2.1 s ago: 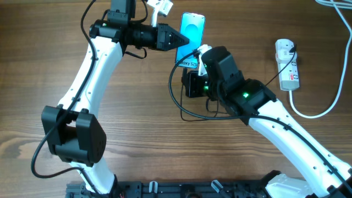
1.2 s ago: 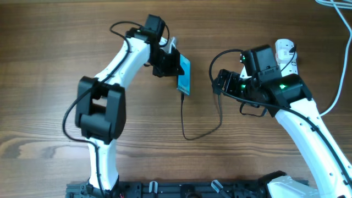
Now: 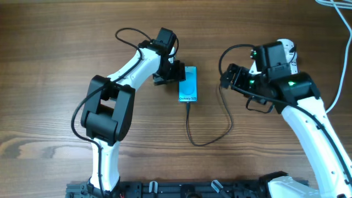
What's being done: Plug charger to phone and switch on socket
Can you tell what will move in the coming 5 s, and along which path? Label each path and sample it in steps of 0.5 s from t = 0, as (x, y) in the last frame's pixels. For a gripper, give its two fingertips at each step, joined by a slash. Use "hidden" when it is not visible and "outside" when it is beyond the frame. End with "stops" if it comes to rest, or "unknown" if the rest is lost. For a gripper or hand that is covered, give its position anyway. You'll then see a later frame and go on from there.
robot's left gripper: (168, 83)/(185, 80) (124, 47)/(152, 39) stops
robot's right gripper: (222, 78)/(247, 89) (228, 77)/(254, 89) (299, 50)/(320, 74) (340, 61)/outside (299, 64)/(314, 84) (301, 61)/(316, 81) (300, 62)/(316, 81) (300, 62)/(317, 81) (296, 65)/(313, 83) (295, 62)/(311, 80) (293, 65)/(308, 84)

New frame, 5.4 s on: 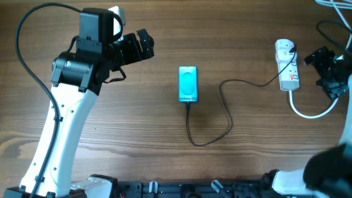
robot's left gripper: (124, 49)/(152, 41) (124, 49)/(152, 41) (124, 49)/(152, 41) (124, 49)/(152, 41) (124, 49)/(152, 41) (124, 49)/(152, 41) (124, 49)/(152, 41) (119, 68)/(147, 59) (98, 92)/(128, 91) (95, 107)/(125, 107) (88, 105)/(117, 104)
robot's right gripper: (306, 63)/(324, 87) (267, 97)/(292, 114) (260, 95)/(288, 107) (256, 100)/(287, 98) stops

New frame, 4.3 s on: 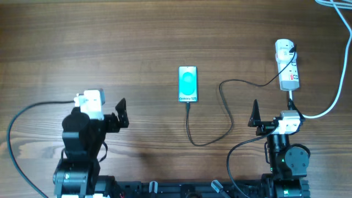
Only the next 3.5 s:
robot's left gripper: (94, 101)/(124, 100) (92, 108)/(121, 108) (87, 106)/(116, 104) stops

